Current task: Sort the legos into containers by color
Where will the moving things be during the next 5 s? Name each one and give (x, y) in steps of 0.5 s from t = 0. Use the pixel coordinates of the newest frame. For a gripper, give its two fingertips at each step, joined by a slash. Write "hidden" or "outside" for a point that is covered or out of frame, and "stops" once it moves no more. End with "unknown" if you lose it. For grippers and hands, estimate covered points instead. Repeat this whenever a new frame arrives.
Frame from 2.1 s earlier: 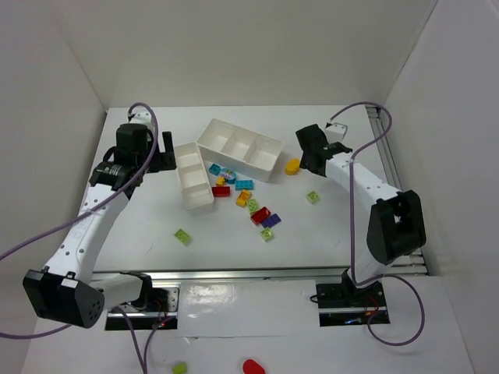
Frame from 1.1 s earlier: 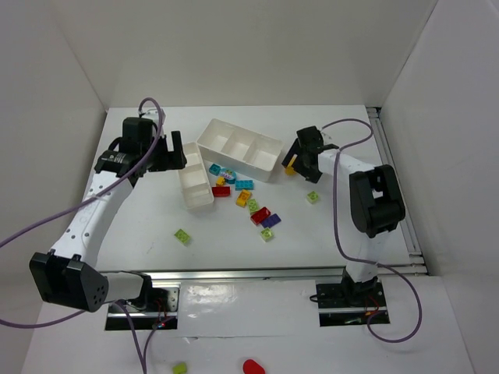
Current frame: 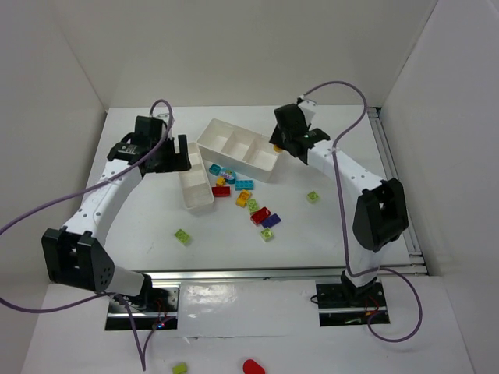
rounded yellow brick: (278, 146) hidden hidden (268, 163) (268, 163) hidden hidden (267, 163) stops
long yellow brick: (243, 198) (243, 198) (243, 198) (243, 198) hidden (249, 196) (261, 175) (266, 155) (260, 155) stops
long lime green brick: (253, 206) (253, 206) (253, 206) (253, 206) (256, 204) (262, 201) stops
narrow white divided tray: (194, 176) (194, 176) (194, 176) (194, 176) (194, 176) (194, 176) (194, 177) (190, 178) (181, 177) stops
robot's left gripper: (165, 168)/(189, 166) (166, 181)/(189, 179) (165, 182)/(187, 179) (165, 182)/(187, 179) (166, 183)/(188, 180) (166, 181)/(188, 178) (191, 173)/(213, 172) (214, 187)/(232, 185) (197, 183)/(216, 180) (211, 182)/(226, 182) (214, 184)/(219, 184)
robot's right gripper: (277, 138)/(289, 143) (260, 138)/(280, 142) (231, 187)/(251, 183) (224, 215)/(241, 209) (232, 208)/(252, 204) (240, 200)/(249, 199) (262, 157)/(272, 158) (261, 143)/(281, 145) (274, 139)/(295, 142) (277, 142)/(298, 145) (278, 143)/(299, 146)

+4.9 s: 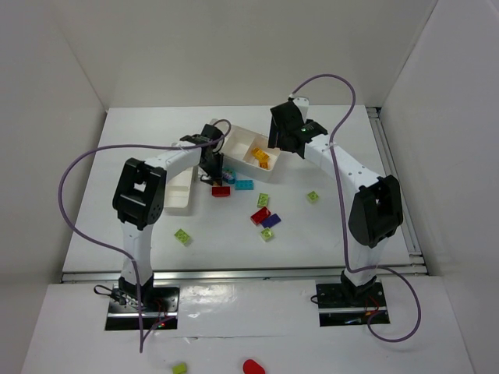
small yellow brick: (217, 182) hidden hidden (260, 147) (260, 147) (258, 146) (258, 146) hidden hidden (258, 146) (258, 146)
long teal brick: (244, 185) (244, 185) (244, 185) (244, 185) (244, 185) (244, 185) hidden hidden hidden hidden (244, 146)
red brick: (221, 191) (221, 191) (221, 191) (221, 191) (221, 191) (220, 190) (216, 186) (211, 185) stops
robot's left gripper: (214, 184)/(219, 184) (216, 174)/(221, 174) (252, 147)/(258, 147) (236, 152)/(256, 154) (173, 152)/(195, 149) (172, 161)/(193, 158) (172, 163)/(193, 159) (170, 163)/(191, 159) stops
robot's right gripper: (278, 142)/(299, 146) (278, 143)/(300, 146) (294, 138)/(316, 143) (286, 154)/(309, 158) (233, 190)/(257, 188) (231, 186)/(254, 184) (236, 186)/(253, 185) (225, 159)/(244, 158) (224, 135)/(243, 134) (234, 161)/(250, 159) (226, 190)/(246, 186)

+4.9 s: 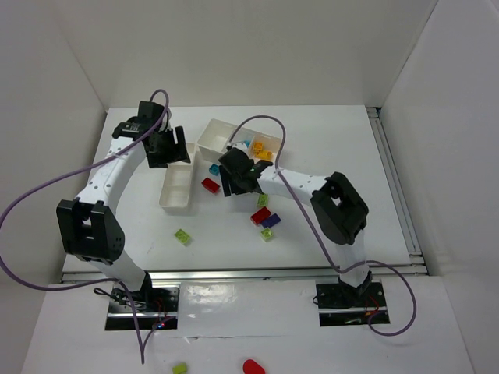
small teal brick: (214, 169) (214, 169) (214, 169) (214, 169) (214, 169) (214, 169) (214, 169) (212, 164) (236, 142) stops
robot's left gripper: (168, 166)/(188, 161) (169, 166)/(190, 161) (170, 166)/(190, 161) (178, 168)/(198, 164) (200, 170)/(220, 169) (204, 170)/(223, 170) (211, 167)/(218, 168) (209, 162)/(216, 163) (231, 125)/(243, 126) (221, 138)/(240, 139) (179, 138)/(202, 136)
robot's right gripper: (229, 190)/(247, 186) (221, 182)/(239, 177) (227, 178)/(237, 176) (231, 138)/(242, 137) (233, 135)/(254, 132) (274, 114)/(298, 117) (281, 127)/(305, 130) (283, 126)/(306, 130) (290, 127)/(313, 131) (282, 162)/(305, 165) (254, 196)/(276, 197)

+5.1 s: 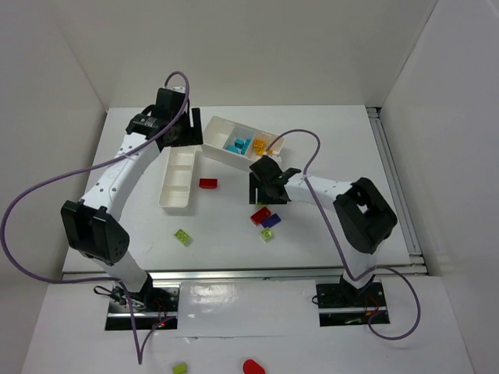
long lime green brick: (263, 200) (256, 197) hidden hidden hidden hidden hidden hidden (177, 199) stops
long lime green brick: (182, 236) (182, 236) (182, 236) (182, 236) (182, 236) (182, 236) (183, 236) (183, 229) (166, 191) (167, 198) (169, 199)
robot's left gripper: (177, 141)/(200, 140) (163, 142)/(186, 139) (138, 152)/(160, 142) (124, 176)/(146, 160) (132, 194)/(153, 179) (170, 232)/(189, 220) (179, 241)/(194, 230) (182, 232)/(188, 228) (163, 194)/(169, 190) (157, 201)/(176, 189) (152, 174)/(172, 161)
robot's right gripper: (254, 201)/(273, 201) (245, 192)/(254, 191) (189, 173)/(197, 170) (166, 193)/(175, 186) (187, 197)/(202, 187) (234, 178)/(256, 172) (245, 185)/(267, 180) (247, 186)/(268, 181) (260, 218)/(282, 214) (259, 231)/(279, 227) (264, 233)/(272, 230)

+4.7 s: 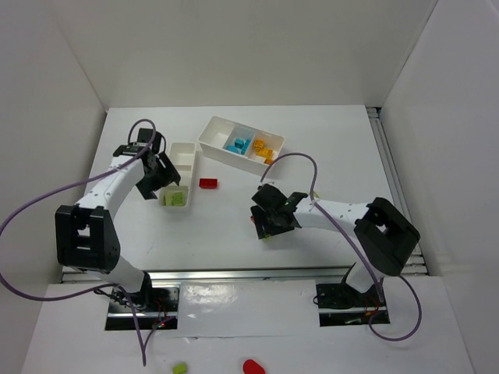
square lime green brick: (267, 234) hidden hidden (179, 196) (179, 196) (179, 196) (179, 196) (179, 196) (179, 196) hidden hidden
robot's left gripper: (156, 196)/(175, 184) (148, 166)/(168, 153) (126, 164)/(147, 149) (115, 164)/(136, 147) (121, 166)/(141, 150) (127, 166)/(147, 150) (130, 166)/(150, 151) (131, 166)/(151, 151) (130, 166)/(150, 151) (129, 165)/(149, 151) (133, 164)/(154, 150)
robot's right gripper: (261, 235)/(279, 230) (248, 218)/(256, 215) (185, 187)/(192, 182) (164, 196)/(180, 184) (244, 175)/(262, 174) (299, 186)/(320, 196) (303, 191)/(317, 199) (267, 184)/(276, 186) (185, 186)/(193, 183) (163, 190)/(177, 181) (208, 183)/(224, 178)

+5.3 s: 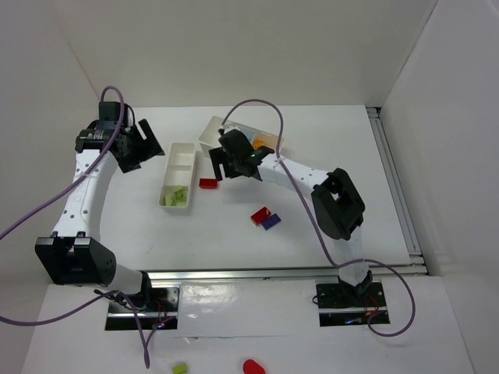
red brick: (208, 183) (208, 183) hidden hidden (175, 159) (177, 176) stops
robot's left gripper: (140, 165)/(162, 153) (140, 165)/(161, 154) (139, 166)/(160, 154) (139, 166)/(161, 154) (139, 165)/(160, 153) (135, 166)/(157, 155) (135, 165)/(157, 153) (138, 164)/(159, 152) (138, 163)/(160, 151) (138, 163)/(160, 151) (129, 161)/(151, 147)
robot's right gripper: (217, 175)/(237, 170) (209, 197)/(226, 184) (205, 187)/(217, 179) (206, 179)/(213, 174) (180, 163)/(187, 158) (177, 177)/(193, 166) (234, 187)/(258, 180) (253, 217)/(275, 205) (252, 222)/(268, 212) (222, 186)/(238, 177) (185, 176)/(200, 166)

